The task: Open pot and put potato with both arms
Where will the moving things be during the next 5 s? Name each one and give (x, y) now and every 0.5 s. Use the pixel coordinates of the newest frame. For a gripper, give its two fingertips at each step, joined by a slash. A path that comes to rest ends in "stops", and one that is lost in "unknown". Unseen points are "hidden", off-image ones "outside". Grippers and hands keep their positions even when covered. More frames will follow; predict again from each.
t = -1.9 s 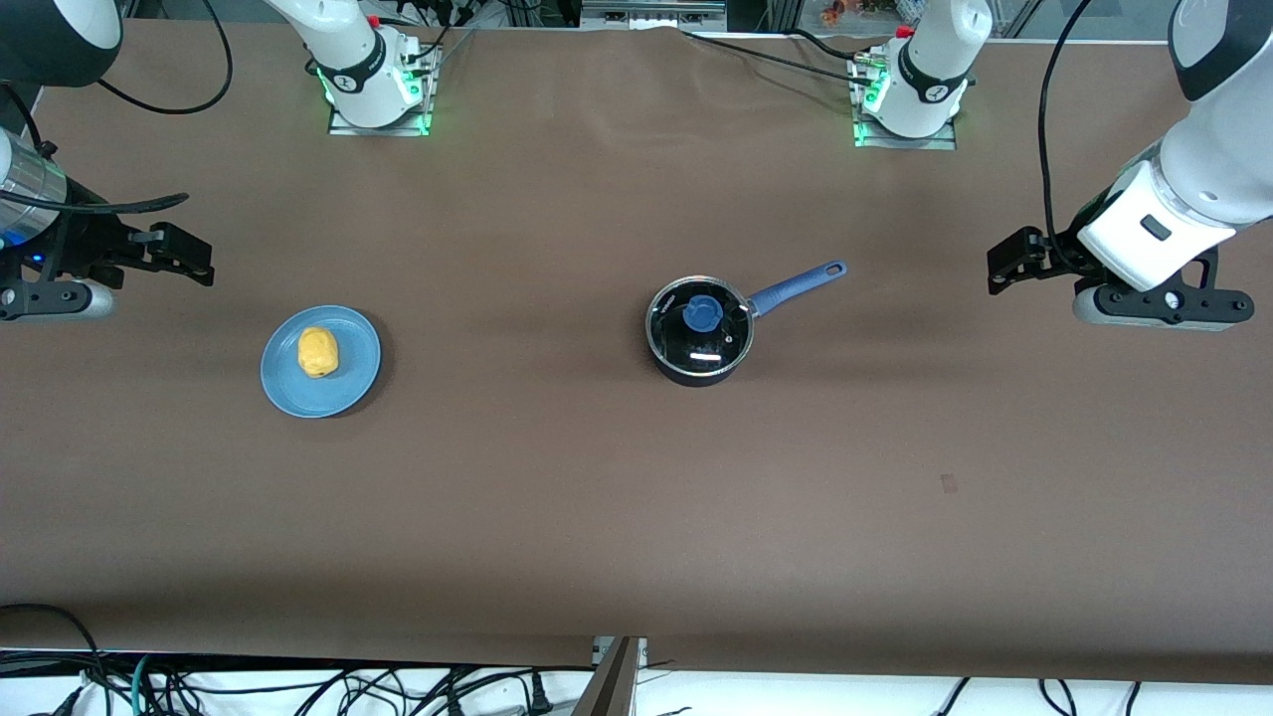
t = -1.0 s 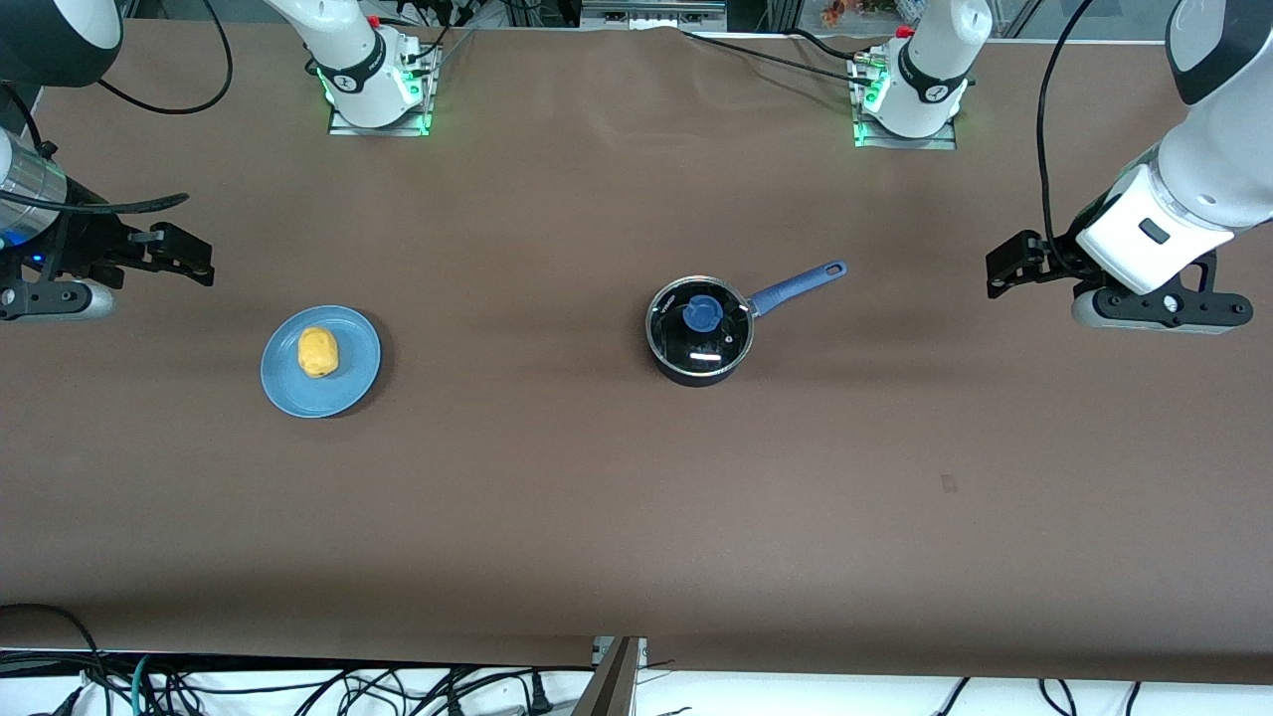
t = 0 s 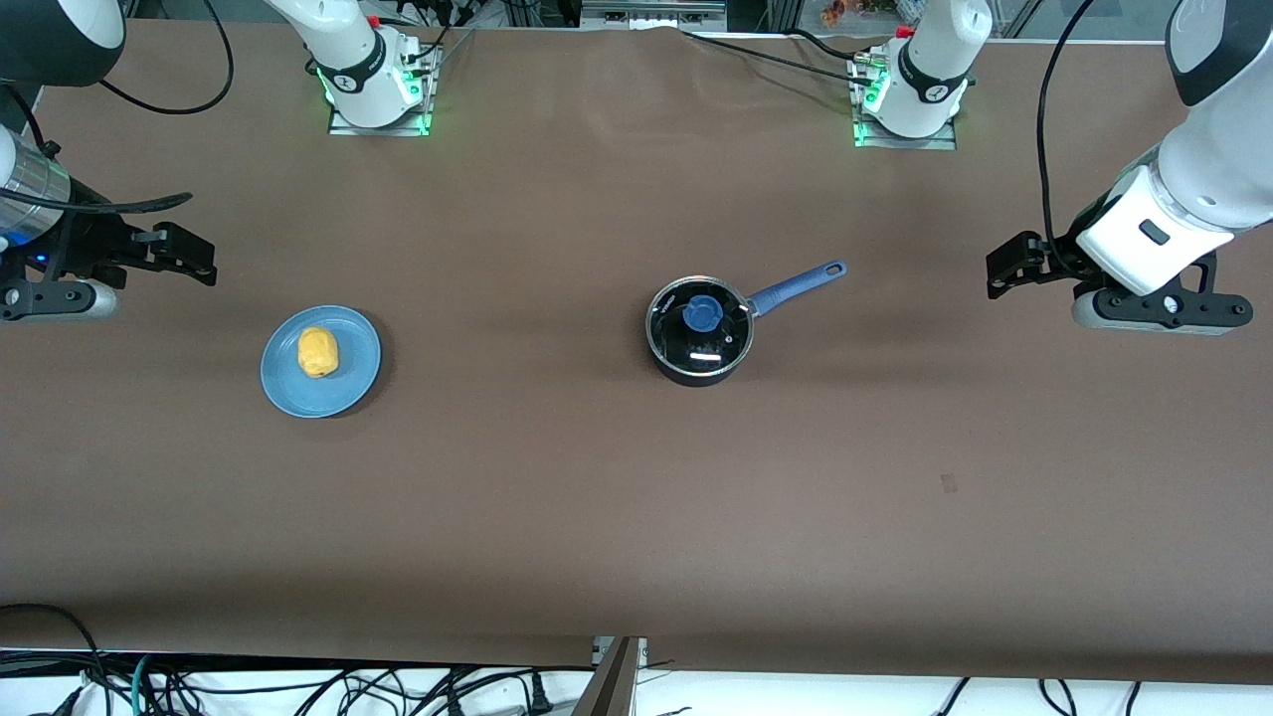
robot's left gripper: (993, 290)/(1072, 295) (995, 295)/(1075, 300) (998, 296)/(1079, 301) (996, 305)/(1078, 307) (951, 304)/(1030, 302) (884, 311)/(957, 304) (827, 329)/(894, 318) (769, 331)/(829, 317) (725, 328)/(782, 310) (696, 331)/(750, 313) (679, 332)/(733, 319)
robot's right gripper: (128, 281)/(210, 278) (128, 281)/(210, 278) (130, 281)/(212, 278) (131, 281)/(213, 277) (132, 281)/(214, 277) (152, 285)/(233, 280) (171, 313)/(246, 310) (201, 345)/(269, 343) (255, 363)/(314, 357) (273, 356)/(328, 351) (284, 355)/(337, 350)

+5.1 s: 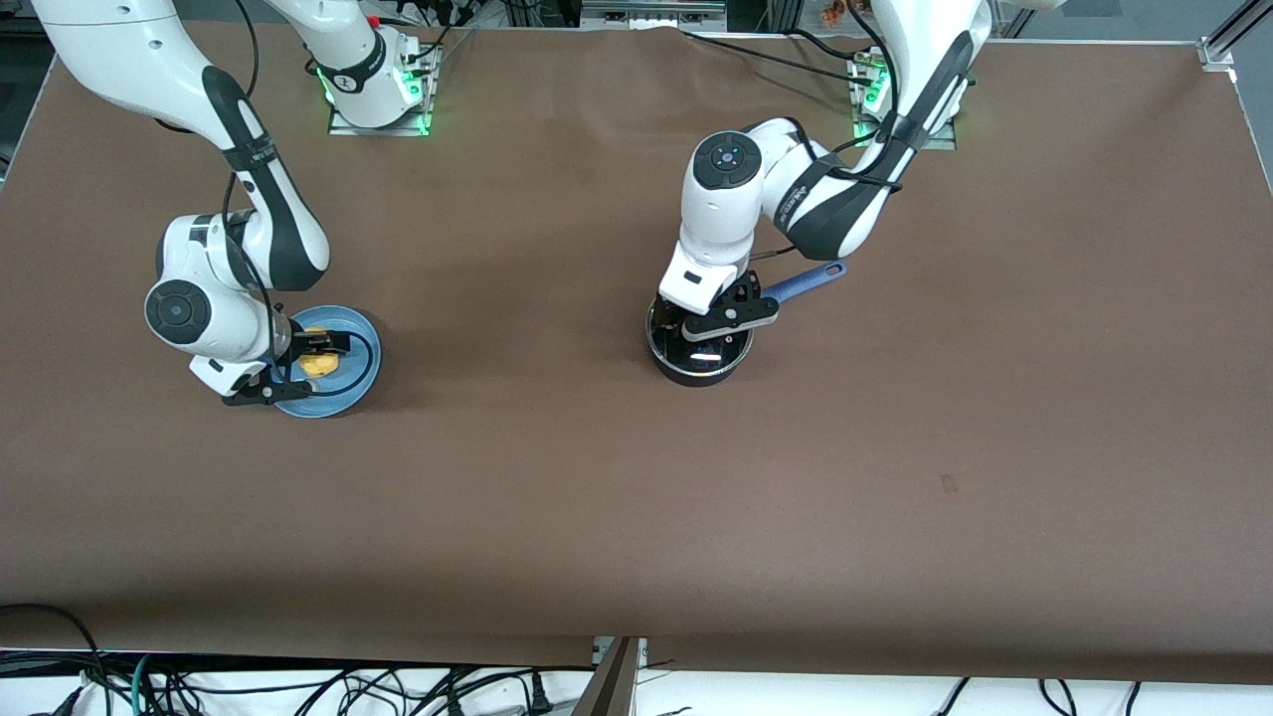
yellow potato: (318, 352) (318, 352) (313, 360) (296, 367) (291, 372) (311, 370) (373, 363) (435, 357) (539, 344) (623, 330) (674, 320)
glass lid with blue knob: (700, 326) (700, 326) (700, 326) (700, 326) (700, 327) (719, 328) (783, 326) (846, 325) (924, 331) (959, 347) (957, 365)
robot's left gripper: (674, 331)/(728, 318) (672, 331)/(725, 320) (673, 328)/(727, 320) (677, 327)/(727, 321) (685, 330)/(722, 325) (691, 332)/(721, 328) (722, 341)/(751, 338) (806, 331)/(837, 329) (912, 335)/(944, 335) (956, 349)/(987, 350) (946, 369)/(975, 370)
robot's right gripper: (287, 355)/(339, 350) (300, 356)/(335, 352) (296, 363)/(329, 359) (276, 371)/(312, 367) (272, 375)/(308, 371) (275, 380)/(311, 375) (298, 385)/(334, 379) (382, 373)/(418, 373) (523, 336)/(558, 345) (614, 324)/(645, 337) (666, 309)/(693, 326)

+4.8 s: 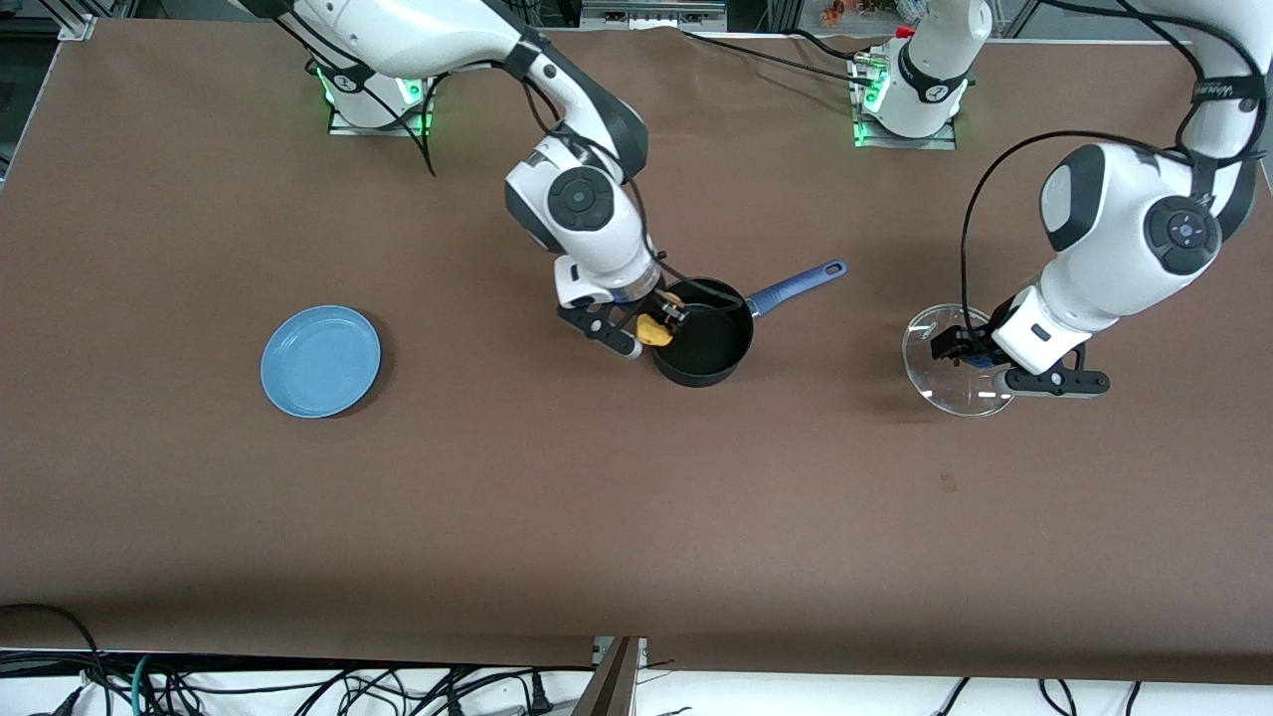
yellow potato: (658, 320) (690, 321) (696, 330) (703, 339) stops
robot's left gripper: (949, 363)/(978, 364) (942, 373)/(970, 374) (939, 375)/(962, 376) (955, 376)/(979, 377) (954, 377)/(979, 379) (955, 379)/(997, 383) (982, 386)/(1029, 388) (1005, 378)/(1057, 377) (1058, 345)/(1121, 342) (1075, 331)/(1152, 326) (1068, 319)/(1149, 315)
robot's right gripper: (644, 313)/(673, 329) (679, 312)/(705, 329) (672, 314)/(714, 342) (561, 346)/(620, 356) (349, 388)/(418, 375) (169, 358)/(250, 344) (99, 285)/(187, 278) (135, 260)/(216, 262) stops

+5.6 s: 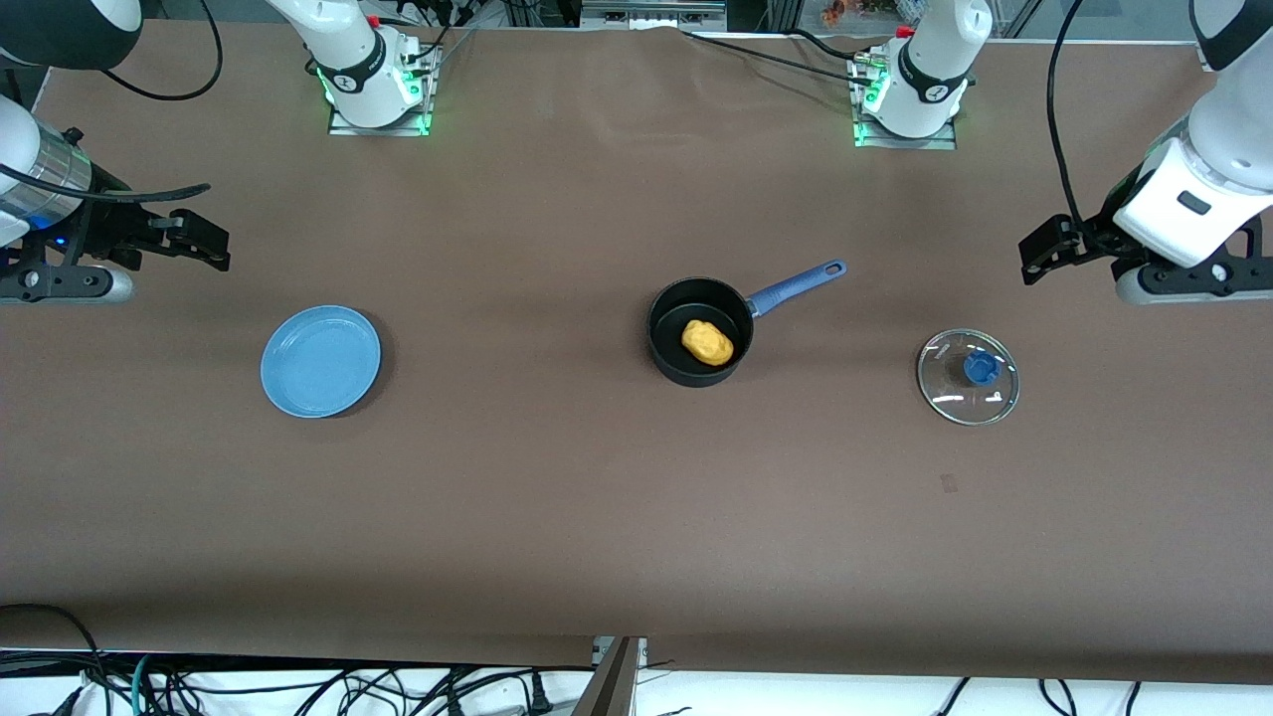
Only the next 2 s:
robot's left gripper: (1029, 276)/(1111, 272) (1041, 254)/(1127, 251) (1045, 222)/(1130, 224) (1050, 224)/(1138, 225) (1030, 242)/(1118, 243)

